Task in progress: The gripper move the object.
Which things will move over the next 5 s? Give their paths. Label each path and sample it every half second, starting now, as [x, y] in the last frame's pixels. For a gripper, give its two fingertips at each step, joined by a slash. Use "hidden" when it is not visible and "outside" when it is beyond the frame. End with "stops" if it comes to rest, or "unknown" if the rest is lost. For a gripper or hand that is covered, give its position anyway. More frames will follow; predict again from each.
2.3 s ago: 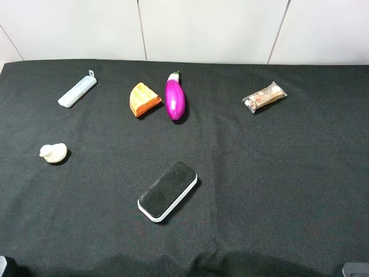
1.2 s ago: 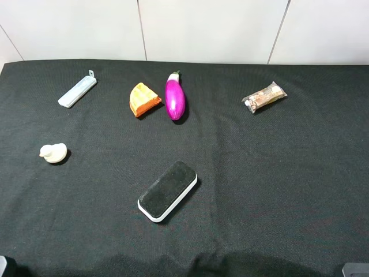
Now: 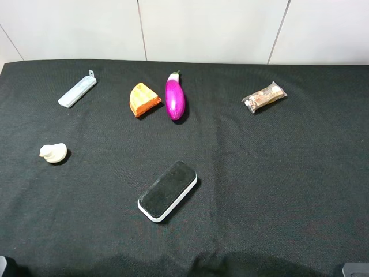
black robot gripper: outside outside outside [0, 46]/[9, 58] [9, 55]/[28, 66] [21, 66]/[52, 76] [34, 75]/[69, 84] [48, 84]/[80, 91] [61, 91]/[89, 96] [65, 91]/[88, 95] [67, 90]/[85, 94]

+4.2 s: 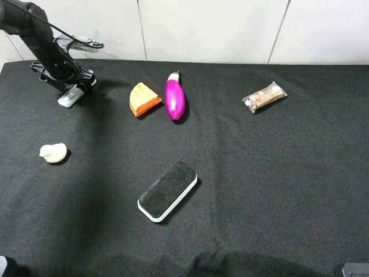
translucent plastic case: [78, 91] [77, 91] [75, 91] [73, 86] [70, 75] [67, 65] [79, 58] [108, 60] [142, 69] [171, 81] [196, 94]
black robot gripper: [65, 91]/[90, 95] [66, 90]/[87, 95] [68, 89]/[83, 94] [66, 84]/[79, 89] [63, 74]/[78, 80] [60, 65]/[77, 72] [72, 58]/[90, 66] [101, 59]/[118, 67] [134, 66]/[152, 76] [163, 77]/[181, 89] [189, 90]/[207, 103]

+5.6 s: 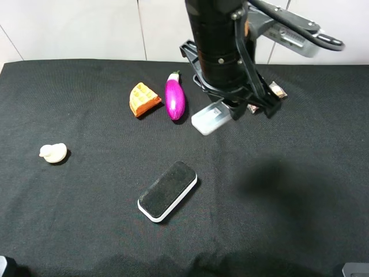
translucent plastic case: [225, 109] [240, 126] [247, 145] [229, 178] [220, 190] [217, 197] [214, 203] stops
black robot gripper: [218, 104]/[236, 119] [233, 121]/[253, 137] [239, 139]/[260, 155] [223, 173]/[242, 187] [213, 186]/[230, 199] [210, 193]/[227, 206] [208, 199]/[224, 212] [205, 196]/[226, 215] [202, 193]/[229, 218] [202, 187]/[234, 216] [194, 169]/[229, 200]

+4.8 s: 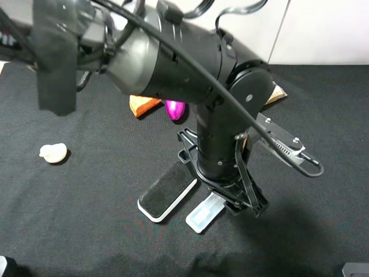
black robot gripper: [202, 184]/[236, 214] [185, 153]/[221, 185] [161, 124]/[201, 162] [134, 80]/[183, 126] [75, 43]/[140, 96] [0, 46]/[63, 101] outside outside outside outside outside

